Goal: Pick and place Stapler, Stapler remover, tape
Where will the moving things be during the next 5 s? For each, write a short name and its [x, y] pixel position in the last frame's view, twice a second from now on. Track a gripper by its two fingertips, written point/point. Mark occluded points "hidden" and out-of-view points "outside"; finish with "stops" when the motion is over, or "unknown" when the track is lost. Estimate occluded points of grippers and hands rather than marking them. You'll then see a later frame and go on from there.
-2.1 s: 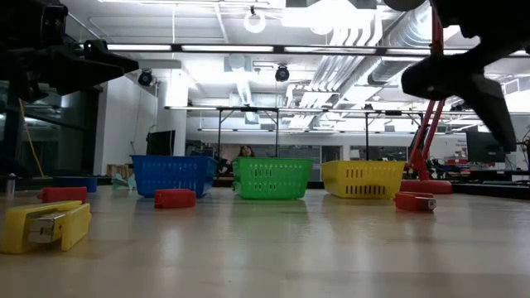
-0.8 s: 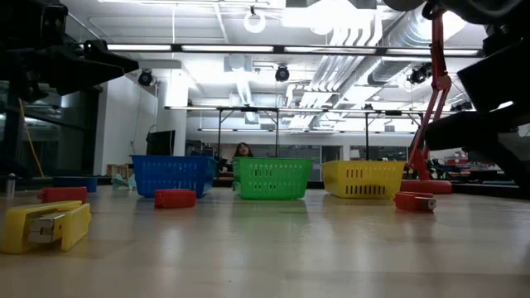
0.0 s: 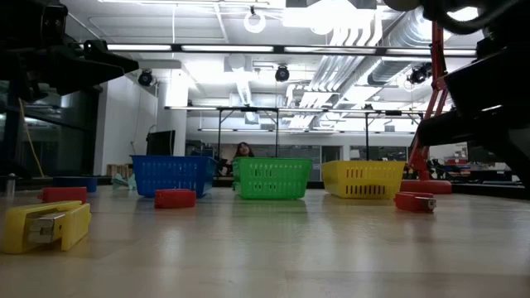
grey stapler: hidden hidden [320, 128] [277, 132] [265, 144] [262, 146] [262, 147] hidden hidden hidden hidden
robot's right gripper: outside [471, 191]/[454, 191] [330, 142]/[330, 144] [281, 140]/[283, 140] [270, 157]/[268, 157] [265, 154]/[263, 155] [266, 156]/[262, 157] [269, 149]/[266, 151] [275, 135]/[282, 137] [288, 140]/[304, 144] [281, 133]/[298, 138]

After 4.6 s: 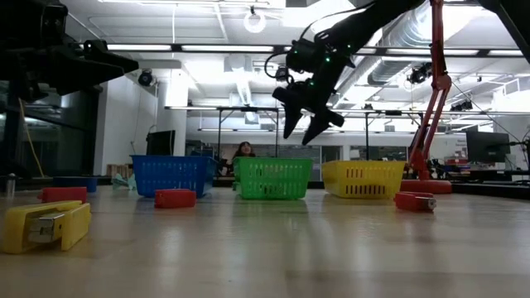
robot's right gripper: [286, 138]/[302, 143] [280, 136]/[296, 141] [263, 140]/[279, 145] [271, 147]/[289, 151] [276, 152]/[295, 154] [278, 161]/[298, 163] [275, 175]/[298, 178] [277, 185]/[300, 189] [278, 185]/[297, 188] [282, 186]/[293, 188] [285, 177]/[291, 178]

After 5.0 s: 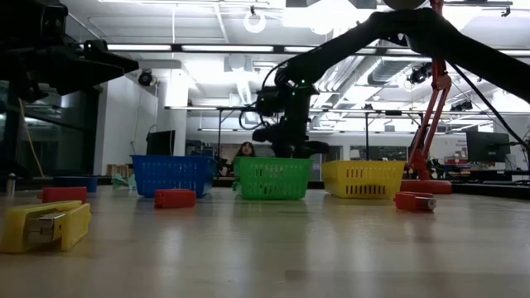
robot's right gripper: [285, 177]/[291, 178] [279, 155]/[283, 157] [281, 140]/[281, 142] [272, 144]/[270, 146] [275, 172]/[272, 172] [273, 171]/[267, 171] [274, 155]/[269, 156] [281, 140]/[284, 144] [291, 127]/[296, 129] [299, 120]/[310, 123] [314, 116]/[334, 118]

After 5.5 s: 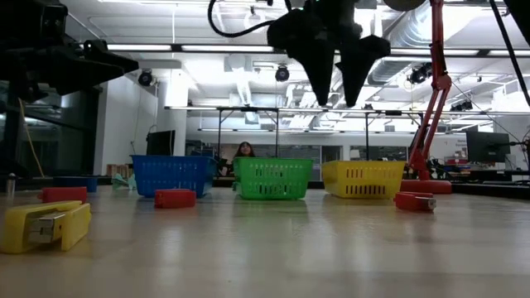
robot's right gripper: [331, 105]/[354, 106] [338, 96]/[362, 96] [350, 92]/[373, 96] [407, 130]/[438, 137] [403, 183]/[430, 190] [405, 208]/[429, 211] [406, 209]/[428, 211] [406, 209]/[430, 211] [404, 209]/[429, 210] [407, 214]/[437, 215] [410, 217]/[439, 217]

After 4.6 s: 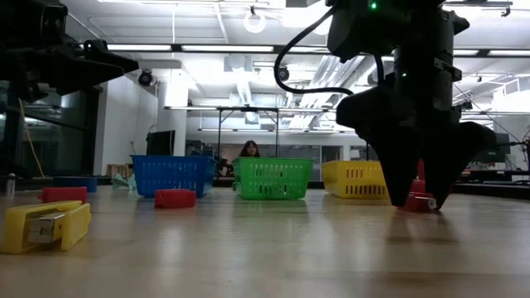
red stapler: [416, 202] [416, 202] [417, 202] [417, 202] [417, 202] [412, 199] [410, 198] [382, 178] [342, 143] [304, 102] [283, 96]
robot's left gripper: [136, 70]/[122, 76] [136, 69]/[122, 76] [136, 69]/[122, 76] [136, 69]/[122, 76] [136, 70]/[122, 76] [136, 70]/[122, 76] [136, 70]/[122, 76] [136, 70]/[122, 76] [136, 70]/[122, 76] [139, 65]/[128, 66] [152, 56]/[140, 55]
robot's right gripper: [407, 214]/[438, 215] [414, 222]/[440, 221] [422, 226]/[437, 224] [428, 226]/[436, 225] [430, 218]/[436, 217] [433, 214]/[432, 213] [423, 208]/[419, 207] [416, 205]/[411, 203] [350, 148]/[348, 149] [315, 112]/[315, 114] [288, 101]/[289, 106]

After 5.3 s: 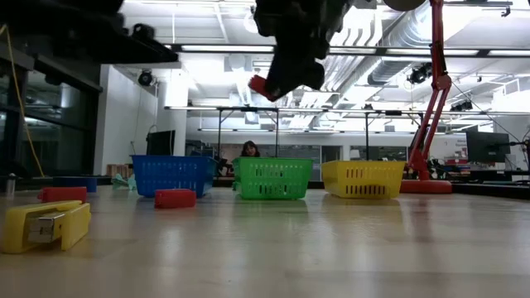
red stapler: [263, 88] [249, 79] [243, 76] [238, 71] [235, 68] [235, 68] [235, 68] [235, 68] [235, 68] [232, 73] [229, 80]
robot's left gripper: [179, 56]/[164, 56] [230, 56]/[217, 56] [237, 68]/[228, 63] [237, 68]/[229, 59] [237, 68]/[231, 60] [238, 63]/[235, 59] [237, 63]/[234, 59] [236, 61]/[232, 57] [236, 61]/[234, 59] stops
robot's right gripper: [266, 92]/[268, 97] [248, 80]/[251, 86] [247, 80]/[249, 85] [238, 77]/[239, 80] [235, 74]/[237, 77] [235, 74]/[237, 77] [235, 74]/[237, 77] [235, 74]/[237, 77] [235, 74]/[237, 78] [235, 74]/[237, 78] [235, 74]/[240, 82]

